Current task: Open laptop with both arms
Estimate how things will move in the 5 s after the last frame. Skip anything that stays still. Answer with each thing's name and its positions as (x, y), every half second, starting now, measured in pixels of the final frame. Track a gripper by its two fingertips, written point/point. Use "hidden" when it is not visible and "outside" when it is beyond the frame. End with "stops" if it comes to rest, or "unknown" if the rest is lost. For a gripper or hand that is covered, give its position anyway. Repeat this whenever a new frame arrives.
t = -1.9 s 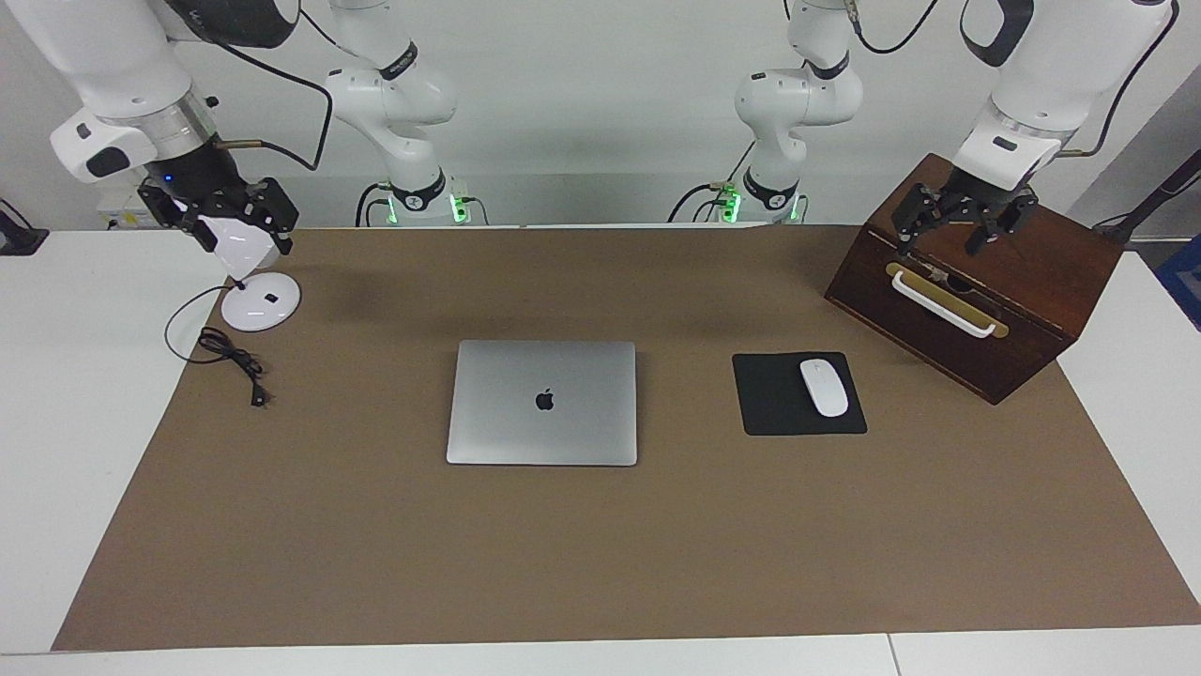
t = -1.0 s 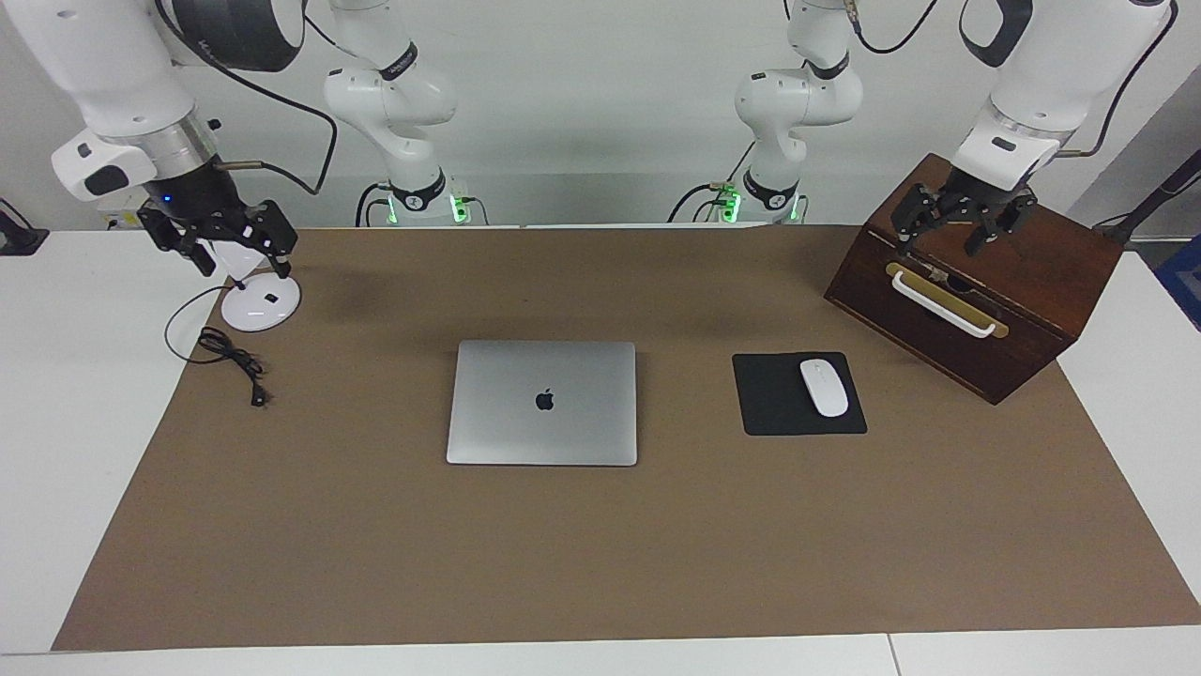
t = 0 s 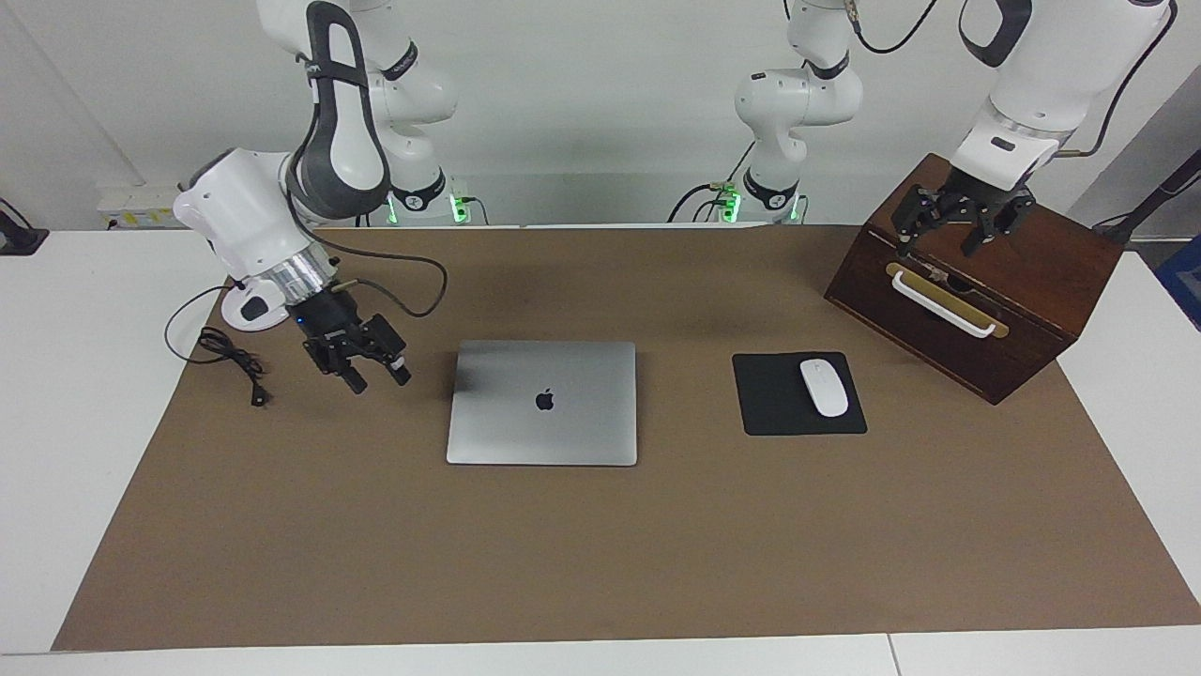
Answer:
robot's left gripper: (905, 250)/(966, 250) (935, 260)/(941, 260) (921, 283)/(922, 283) (841, 302)/(842, 302) (776, 303)/(777, 303) (724, 313)/(724, 313) (672, 336)/(673, 336) (650, 345)/(650, 345) (642, 356)/(642, 357) (634, 366)/(635, 366) (630, 373)/(630, 373)
robot's right gripper: (366, 390)/(406, 382) (434, 361)/(464, 356) (477, 327)/(501, 326) (499, 310)/(517, 312) (500, 310)/(517, 313) (503, 318)/(522, 323) (510, 327)/(529, 333) (510, 334)/(529, 341) (510, 340)/(528, 348) (506, 350)/(523, 358) (513, 357)/(530, 364)

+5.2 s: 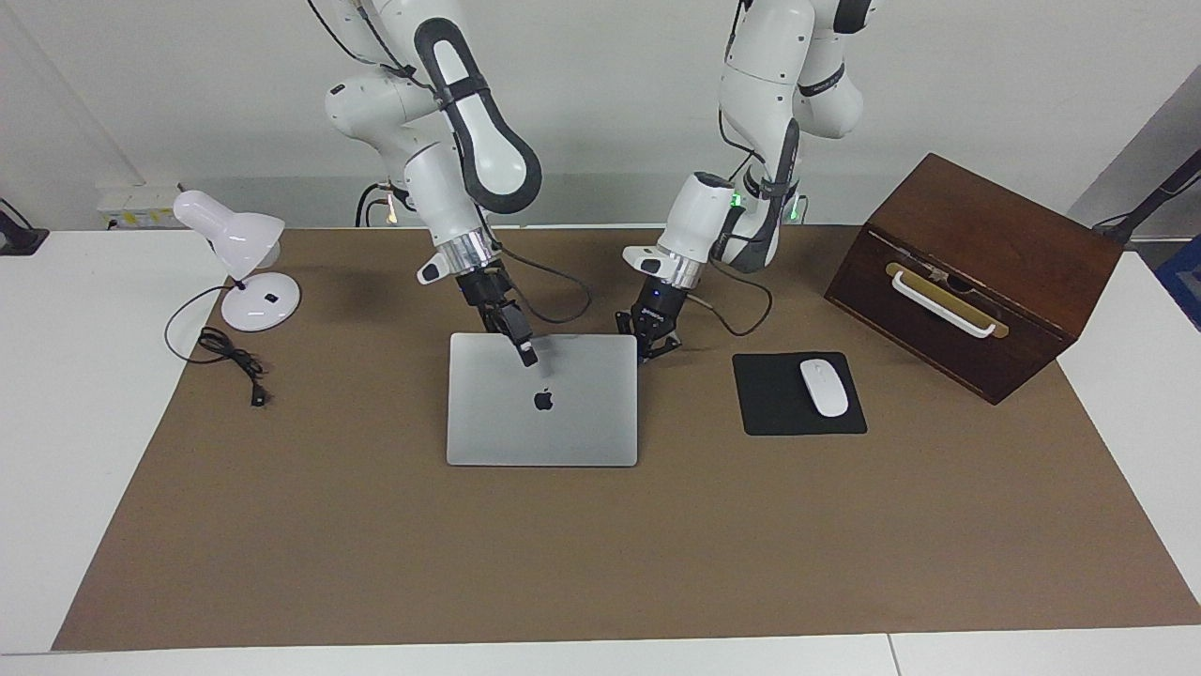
robot's left gripper: (630, 373)/(630, 373) (629, 373)/(630, 373) (629, 373)/(630, 373) (629, 373)/(630, 373) (629, 373)/(630, 373) (629, 373)/(630, 373) (629, 373)/(630, 373) (630, 373)/(630, 374) (642, 374)/(643, 374) (674, 358)/(675, 358) (712, 350)/(713, 350)
robot's right gripper: (515, 359)/(532, 364) (525, 365)/(542, 368) (533, 382)/(549, 382) (527, 407)/(545, 402) (523, 420)/(543, 415) (523, 427)/(544, 420) (563, 405)/(582, 399) (629, 336)/(655, 325) (624, 335)/(664, 304) (539, 395)/(592, 365) (431, 388)/(490, 360)

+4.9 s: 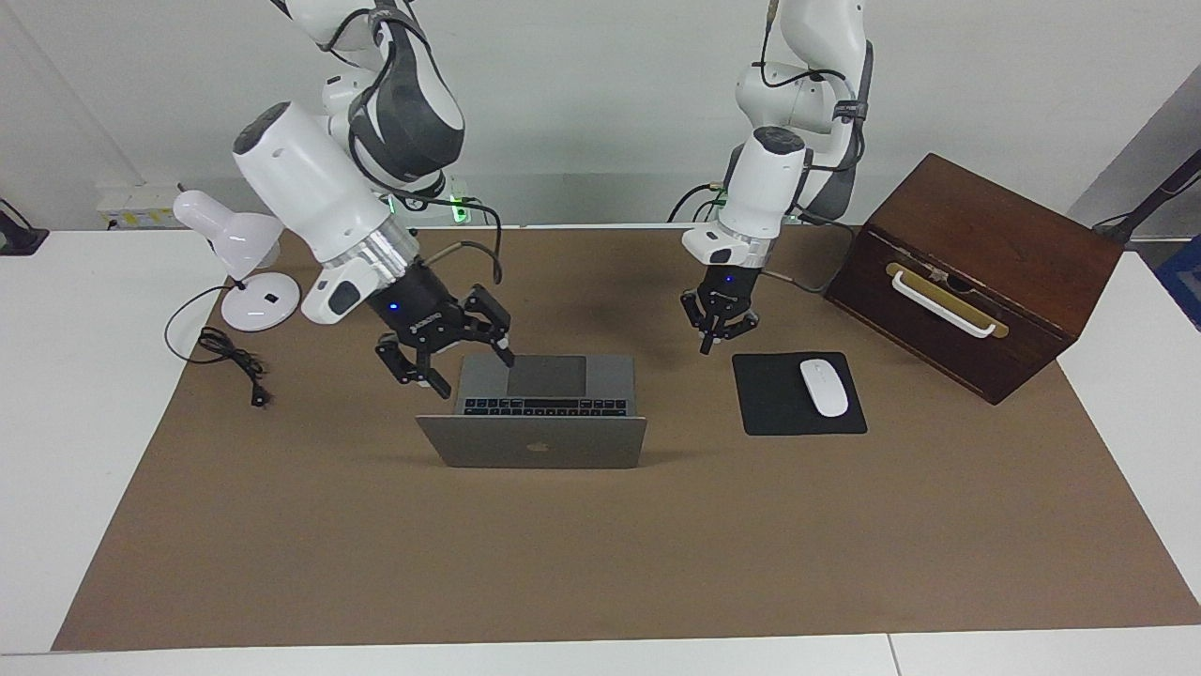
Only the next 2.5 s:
robot's left gripper: (705, 352)/(706, 352) (756, 332)/(769, 336) (818, 302)/(875, 310) (882, 276)/(940, 278) (910, 246)/(970, 244) (911, 233)/(972, 231)
robot's right gripper: (451, 393)/(510, 364) (331, 327)/(394, 306) (281, 252)/(345, 252) (264, 252)/(327, 252) (242, 245)/(310, 248) (239, 245)/(308, 249)

